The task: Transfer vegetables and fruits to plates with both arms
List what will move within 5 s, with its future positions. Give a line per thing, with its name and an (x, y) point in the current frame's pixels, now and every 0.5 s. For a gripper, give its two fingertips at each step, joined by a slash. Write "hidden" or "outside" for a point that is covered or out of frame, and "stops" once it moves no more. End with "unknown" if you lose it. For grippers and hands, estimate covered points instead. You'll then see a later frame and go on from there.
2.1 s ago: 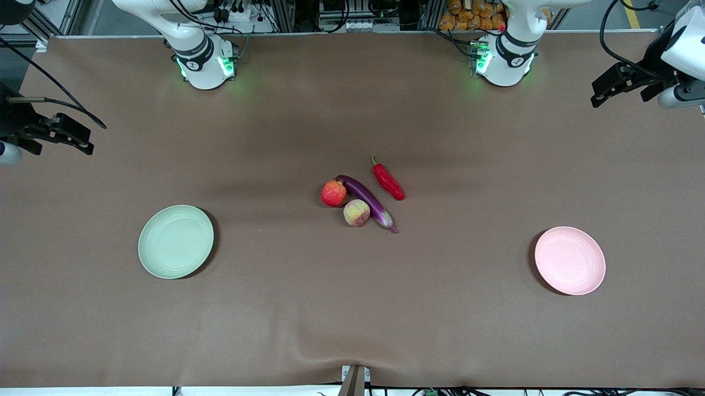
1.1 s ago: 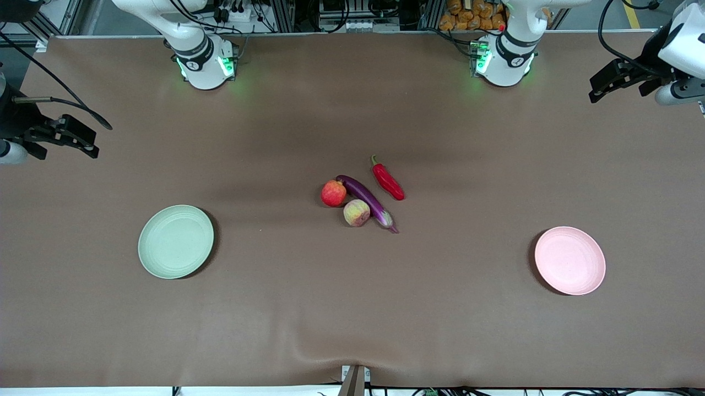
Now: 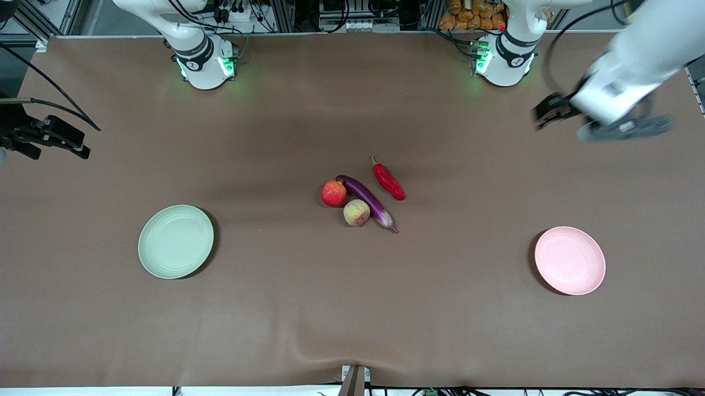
red chili pepper: (388, 180) hidden hidden hidden hidden hidden (527, 213) (567, 238) (582, 254) stops
robot's left gripper: (542, 126)/(585, 122) (427, 175)/(461, 165) (384, 188)/(410, 175) (378, 192)/(397, 178) (385, 191)/(393, 185) (450, 205)/(460, 199) (524, 221)/(535, 218) (568, 246)/(579, 243) (580, 263)/(593, 259) (567, 264)/(594, 255) (478, 256)/(502, 238)
robot's right gripper: (42, 155)/(87, 155) (42, 155)/(87, 155) (43, 155)/(87, 155) (43, 155)/(88, 155) (56, 164)/(99, 163) (87, 184)/(126, 182) (166, 212)/(199, 211) (246, 230)/(273, 243) (300, 233)/(322, 251) (330, 217)/(352, 235) (341, 207)/(362, 225)

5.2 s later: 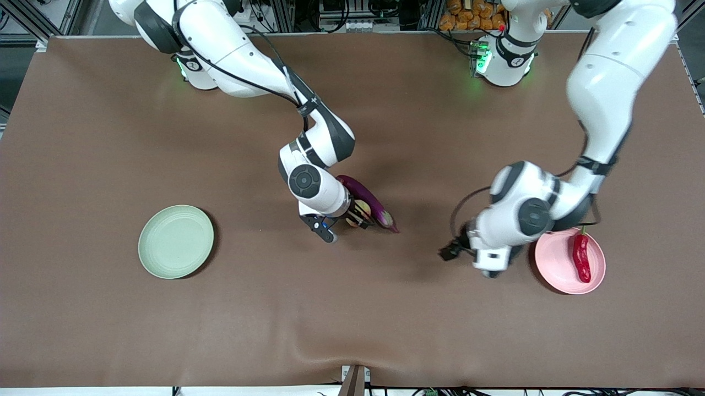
purple eggplant: (368, 201) (368, 201) (368, 201) (388, 203) (429, 205) (500, 219) (551, 243) (566, 254) (570, 255) stops
yellow-pink peach: (357, 212) (302, 230) (248, 248) (195, 241) (168, 229) (171, 221) stops
robot's left gripper: (442, 251)/(462, 231) (396, 240)/(413, 219) (375, 223)/(391, 202) (377, 215)/(384, 206) (436, 221)/(445, 215) (505, 239)/(516, 234) (558, 263)/(569, 260) (569, 272)/(580, 270) (570, 274)/(583, 271) (591, 281)/(620, 272) (612, 271)/(647, 262)
robot's right gripper: (347, 207)/(365, 222) (339, 219)/(355, 232) (248, 249)/(264, 263) (168, 243)/(189, 249) (151, 230)/(171, 230) (158, 222)/(178, 223) (156, 229)/(183, 230) (232, 222)/(259, 234) (287, 211)/(309, 230) (308, 200)/(330, 218) (319, 191)/(341, 209)

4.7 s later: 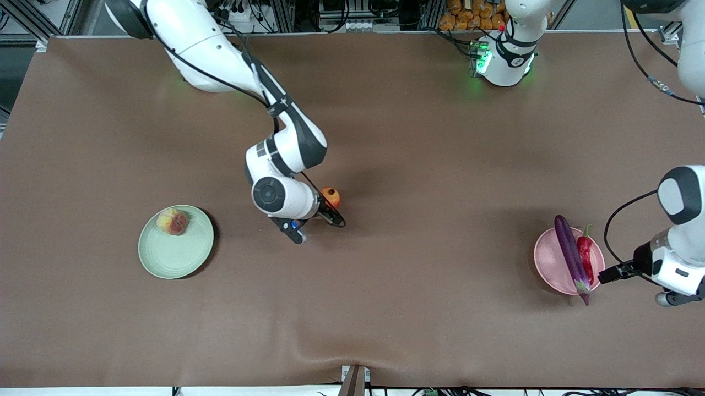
red pomegranate: (327, 200) (328, 197) (327, 198) (302, 210) (225, 228) (190, 232) (196, 235) (197, 238) (198, 232) stops
robot's left gripper: (603, 281)/(633, 271) (620, 259)/(658, 249) (625, 203)/(667, 192) (618, 168)/(660, 158) (582, 156)/(626, 148) (580, 146)/(623, 136) (572, 142)/(615, 133) (570, 134)/(613, 126) stops
robot's right gripper: (317, 196)/(338, 215) (318, 190)/(340, 208) (317, 190)/(335, 205) (298, 202)/(317, 217) (209, 227)/(231, 238) (173, 231)/(195, 238) (172, 236)/(200, 244) (143, 243)/(175, 252) (105, 219)/(141, 227) (74, 176)/(114, 182) (92, 145)/(135, 148)

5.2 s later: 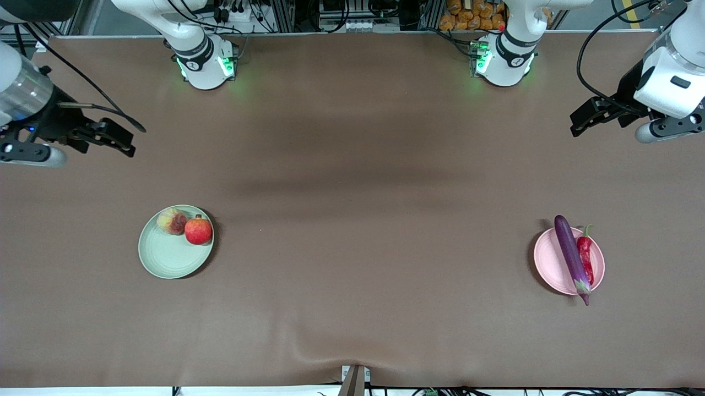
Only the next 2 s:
robot's right gripper: (88, 149)/(130, 152) (53, 137)/(97, 142) (59, 135)/(104, 139) stops

